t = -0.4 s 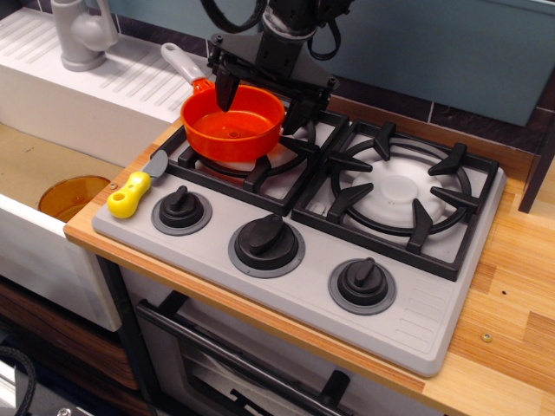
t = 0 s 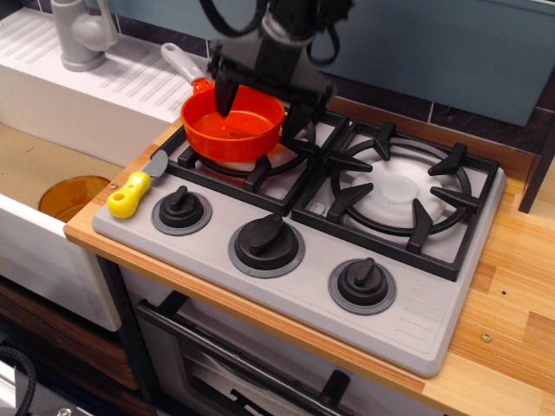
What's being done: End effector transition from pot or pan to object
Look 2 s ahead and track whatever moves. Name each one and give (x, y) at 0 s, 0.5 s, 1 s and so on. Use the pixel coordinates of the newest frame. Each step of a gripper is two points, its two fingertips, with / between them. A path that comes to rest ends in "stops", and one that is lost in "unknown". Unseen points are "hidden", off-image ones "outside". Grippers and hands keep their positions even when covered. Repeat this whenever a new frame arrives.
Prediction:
black gripper: (223, 115)/(287, 140) (219, 126)/(285, 149) (223, 117)/(294, 142) (202, 132)/(275, 159) (164, 165)/(236, 194)

